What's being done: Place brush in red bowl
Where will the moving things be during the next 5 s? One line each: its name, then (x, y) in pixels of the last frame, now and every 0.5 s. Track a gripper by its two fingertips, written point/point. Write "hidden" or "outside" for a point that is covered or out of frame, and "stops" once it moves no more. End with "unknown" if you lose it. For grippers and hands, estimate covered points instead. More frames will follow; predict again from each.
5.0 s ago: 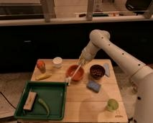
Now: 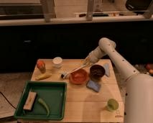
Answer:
red bowl: (79, 76) (79, 76) (79, 77) (79, 77) (79, 77) (80, 77) (80, 77) (80, 77) (80, 78) (79, 75) (78, 73)
robot's right gripper: (84, 68)/(83, 67) (85, 69)/(84, 66) (86, 69)/(84, 66) (86, 69)/(85, 67) (87, 69)/(86, 67) (87, 69)/(86, 67) (88, 71)/(86, 67) (88, 71)/(86, 67) (90, 74)/(86, 65) (91, 74)/(87, 65) (91, 73)/(87, 65)

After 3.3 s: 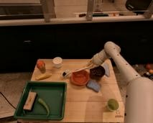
white dish brush: (76, 71) (76, 71) (75, 71) (73, 70) (72, 70) stops
red bowl: (80, 77) (80, 77) (80, 76) (78, 74) (79, 74) (80, 76) (80, 77) (80, 78) stops
robot's right gripper: (88, 71)/(86, 67) (90, 74)/(86, 66) (90, 74)/(86, 65) (91, 73)/(87, 66) (92, 75)/(87, 64) (94, 76)/(88, 63) (94, 76)/(89, 63) (95, 76)/(90, 63) stops

